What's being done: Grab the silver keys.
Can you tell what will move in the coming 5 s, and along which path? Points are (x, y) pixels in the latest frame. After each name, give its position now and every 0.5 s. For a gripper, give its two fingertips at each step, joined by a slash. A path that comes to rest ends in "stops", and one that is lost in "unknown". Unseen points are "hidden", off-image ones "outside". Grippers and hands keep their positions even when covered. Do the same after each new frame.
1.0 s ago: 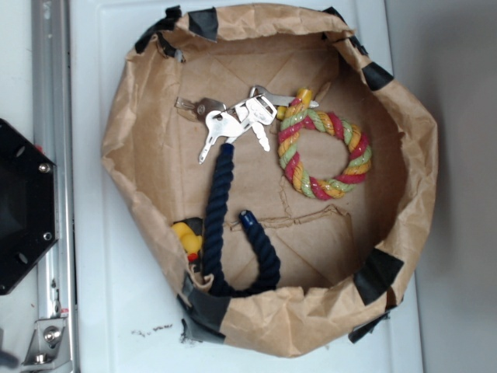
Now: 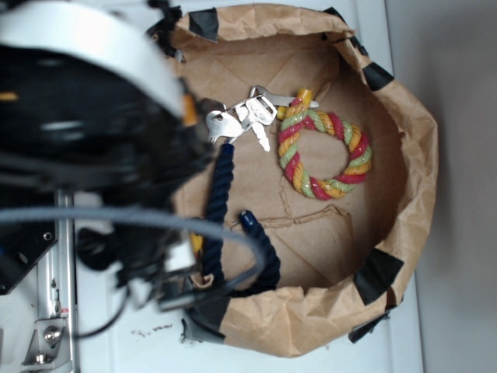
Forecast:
robot's right gripper: (148, 145)/(171, 245) (218, 130)/(252, 204) (219, 129)/(254, 203) (229, 101)/(266, 166) (216, 76)/(252, 140) (218, 76)/(254, 140) (229, 82)/(262, 140) (237, 95)/(260, 135) (243, 108)/(253, 125) (234, 113)/(244, 129) (246, 163)/(255, 184)

